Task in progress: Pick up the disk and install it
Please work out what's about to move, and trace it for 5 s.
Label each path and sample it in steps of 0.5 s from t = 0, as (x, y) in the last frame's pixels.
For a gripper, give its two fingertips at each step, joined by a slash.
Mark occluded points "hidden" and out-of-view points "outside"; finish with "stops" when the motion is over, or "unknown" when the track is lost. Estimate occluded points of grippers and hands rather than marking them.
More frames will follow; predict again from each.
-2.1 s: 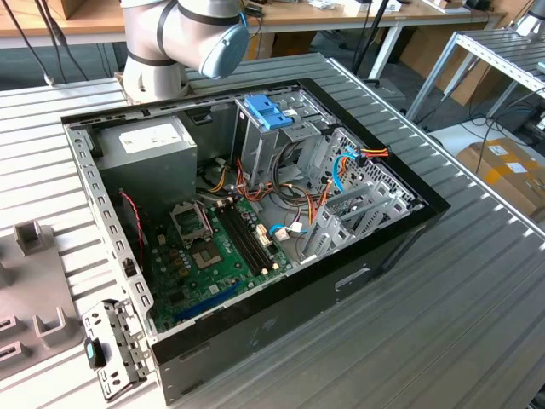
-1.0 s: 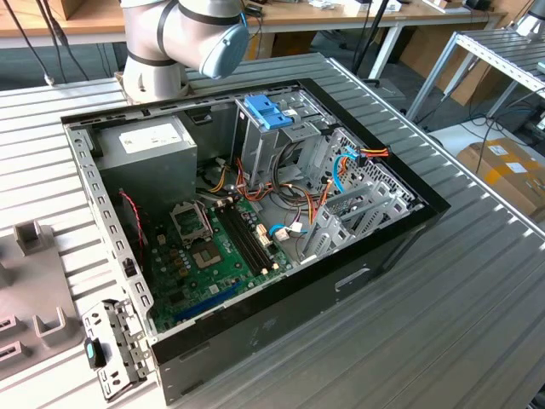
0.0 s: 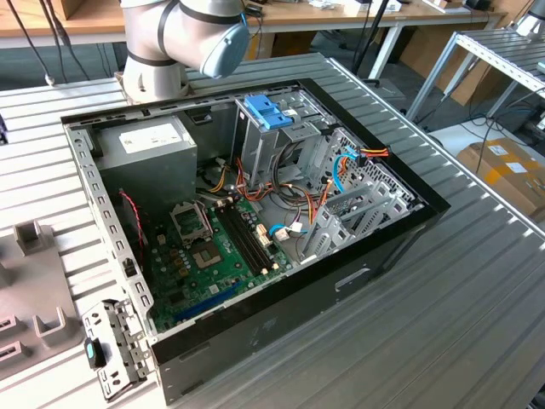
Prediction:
hard disk in blue caddy: (0, 75) (0, 74) (0, 72) (0, 71) (1, 70) (2, 69) (5, 68) (17, 67) (29, 66) (42, 65) (55, 64)
gripper: outside outside outside outside outside outside outside (0, 29)/(4, 43) (14, 28)/(18, 42) (30, 27)/(35, 40) (48, 26)/(54, 38)

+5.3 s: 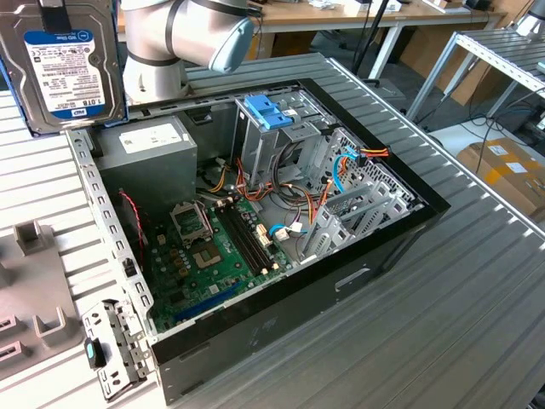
hard disk in blue caddy: (63, 63) (79, 62) (90, 61) (99, 60) (104, 59) (108, 59) (113, 59) (122, 58) (131, 56) (141, 55) (151, 54)
gripper: (58, 25)/(64, 38) (74, 24)/(80, 36) (86, 23)/(93, 35) (96, 22)/(103, 34) (106, 22)/(113, 33) (108, 22)/(115, 33) (109, 22)/(116, 33) (116, 21)/(123, 32) (127, 20)/(134, 31) (137, 20)/(145, 31) (149, 19)/(157, 30)

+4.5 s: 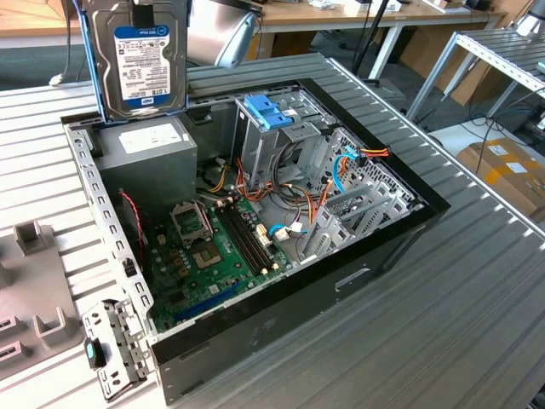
hard disk in blue caddy: (141, 55) (151, 54) (162, 54) (172, 53) (175, 52) (179, 52) (182, 51) (186, 51) (188, 50) (191, 50) (193, 50)
gripper: (137, 20)/(145, 31) (149, 19)/(157, 30) (158, 18)/(166, 29) (170, 17)/(178, 28) (175, 17)/(183, 27) (178, 17)/(187, 27) (181, 17)/(189, 27) (184, 16)/(192, 27) (186, 16)/(195, 26) (189, 16)/(198, 26) (191, 16)/(200, 26)

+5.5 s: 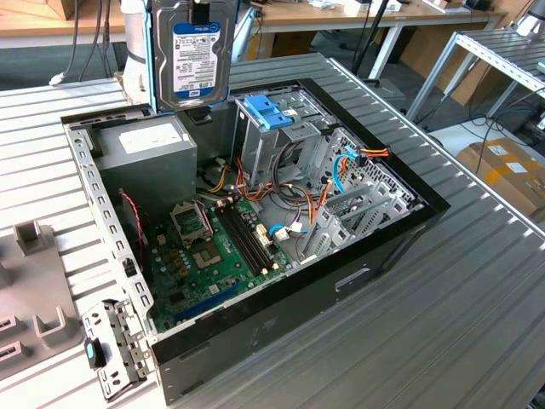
hard disk in blue caddy: (194, 49) (197, 49) (200, 49) (203, 49) (211, 48) (224, 46) (237, 45) (251, 44) (264, 43) (278, 42) (288, 42)
gripper: (192, 16)/(201, 26) (194, 16)/(203, 26) (200, 15)/(209, 25) (201, 15)/(210, 25) (206, 15)/(215, 25) (223, 14)/(233, 24) (241, 13)/(251, 22) (253, 12)/(263, 21) (268, 12)/(278, 20) (281, 11)/(291, 19) (291, 10)/(302, 19)

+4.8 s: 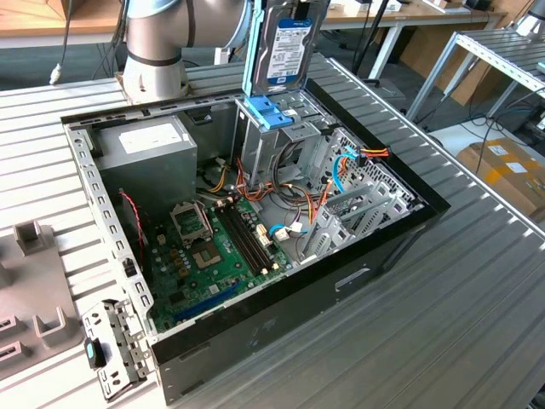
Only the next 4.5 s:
hard disk in blue caddy: (287, 42) (291, 41) (292, 41) (292, 40) (293, 39) (294, 36) (297, 37) (302, 42) (306, 46) (314, 53)
gripper: (288, 10)/(298, 19) (294, 10)/(304, 18) (294, 10)/(304, 18) (294, 10)/(304, 18) (295, 8)/(305, 16) (296, 4)/(306, 12) (297, 4)/(308, 12) (302, 8)/(313, 16) (309, 13)/(320, 21) (317, 19)/(328, 28)

